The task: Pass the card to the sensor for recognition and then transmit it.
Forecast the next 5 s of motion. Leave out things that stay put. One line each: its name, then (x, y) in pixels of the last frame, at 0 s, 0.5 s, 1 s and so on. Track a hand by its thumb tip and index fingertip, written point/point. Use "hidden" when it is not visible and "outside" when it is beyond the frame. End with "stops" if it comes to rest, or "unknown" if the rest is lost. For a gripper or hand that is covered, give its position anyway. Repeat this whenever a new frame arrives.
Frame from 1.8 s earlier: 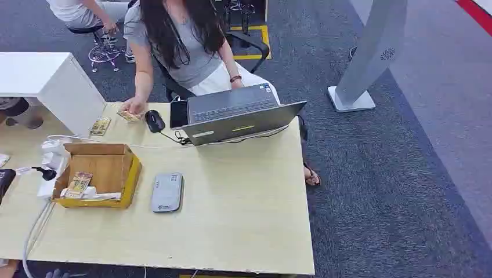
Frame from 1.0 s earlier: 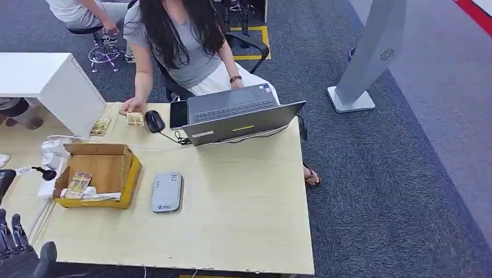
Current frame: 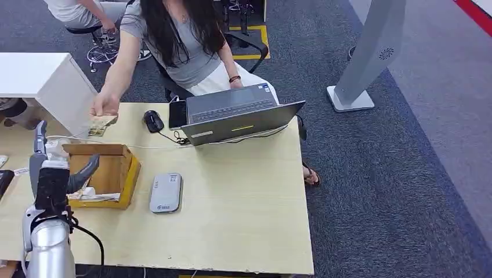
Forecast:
gold patterned card: (102, 121) (91, 132) (83, 185) stops
gold patterned card: (100, 127) hidden hidden hidden hidden hidden (90, 103) (85, 110) (80, 104) (71, 107) (70, 111)
robot hand: (96, 156)/(44, 121) (83, 137)/(60, 98) (65, 115)/(65, 108) (65, 115)/(69, 110) (67, 116)/(69, 109) (74, 118)/(58, 95) (81, 119)/(48, 84) (84, 118)/(47, 83) (80, 114)/(50, 88) (75, 113)/(57, 97) (91, 117)/(48, 83)
human hand on the left: (98, 116)/(94, 117) (91, 124)/(90, 127) (76, 119)/(72, 121) (89, 116)/(83, 118) (99, 113)/(91, 115) (93, 104)/(84, 108) (89, 99)/(79, 103) (86, 104)/(78, 106) (86, 100)/(77, 101) (82, 101)/(74, 102) (82, 102)/(74, 103)

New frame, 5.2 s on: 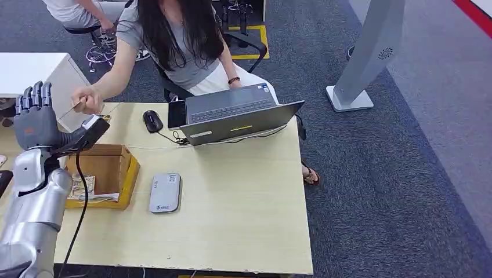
gold patterned card: (83, 185) (83, 185) (83, 185) (83, 185) (83, 185) (83, 185) (82, 184) (81, 184) (66, 120) (131, 124) (134, 125)
gold patterned card: (70, 111) (79, 124) (77, 121) (74, 114) (84, 116) (89, 117) (106, 127) (138, 146) (149, 160) (155, 173) (155, 172)
robot hand: (92, 118)/(48, 82) (91, 125)/(50, 84) (79, 126)/(55, 88) (72, 118)/(65, 102) (78, 119)/(79, 112) (84, 121)/(84, 114) (104, 131)/(105, 125) (137, 149)/(139, 142) (147, 160)/(149, 154) (152, 174)/(154, 167) (152, 174)/(155, 167)
human hand on the left: (82, 101)/(75, 104) (87, 112)/(78, 115) (85, 112)/(75, 116) (82, 112)/(73, 115) (106, 116)/(98, 119) (110, 108)/(110, 113) (93, 133)/(94, 138) (80, 187)/(72, 191) (70, 116)/(59, 121) (128, 121)/(121, 129) (131, 118)/(127, 123)

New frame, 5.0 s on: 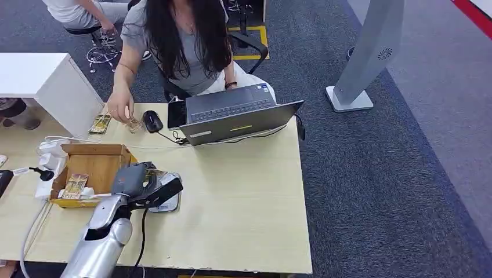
gold patterned card: (155, 172) (136, 145) (118, 118) (100, 91) (112, 112) (124, 133) (129, 146) stops
robot hand: (152, 174)/(155, 167) (134, 148)/(135, 140) (115, 122)/(115, 114) (97, 96)/(95, 88) (104, 107)/(94, 81) (112, 117)/(92, 73) (139, 168)/(127, 123) (134, 231)/(133, 186) (107, 224)/(100, 179) (94, 217)/(80, 174) (94, 217)/(80, 174)
human hand on the left: (131, 118)/(127, 123) (122, 108)/(119, 114) (114, 98)/(110, 104) (105, 88)/(102, 95) (113, 100)/(108, 106) (121, 113)/(114, 117) (128, 117)/(123, 121) (129, 117)/(127, 121) (131, 117)/(129, 121) (135, 118)/(132, 121) (135, 117)/(133, 121)
human hand on the right: outside outside outside (232, 92)/(238, 97) (232, 92)/(238, 97) (231, 92)/(237, 97) (227, 80)/(232, 85) (214, 34)/(212, 38) outside outside outside

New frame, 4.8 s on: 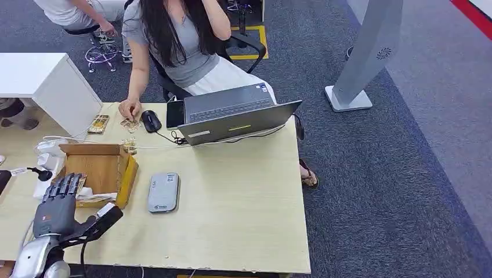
gold patterned card: (75, 186) (75, 186) (75, 186) (75, 186) (90, 192) (91, 191) (80, 153) (49, 78) (45, 53) (48, 41) (92, 88)
robot hand: (94, 217)/(80, 174) (94, 217)/(80, 174) (97, 208)/(81, 166) (96, 205)/(81, 164) (86, 194)/(84, 187) (87, 195)/(86, 187) (71, 158)/(70, 150) (36, 81)/(37, 72) (37, 58)/(27, 35) (48, 50)/(24, 10) (65, 108)/(15, 70)
human hand on the left: (135, 118)/(132, 121) (135, 117)/(134, 121) (136, 116)/(135, 121) (138, 117)/(136, 121) (138, 117)/(137, 122) (138, 117)/(137, 122) (140, 117)/(139, 122) (102, 81)/(95, 96) (78, 56)/(70, 71) (59, 37)/(52, 48) (99, 75)/(93, 81)

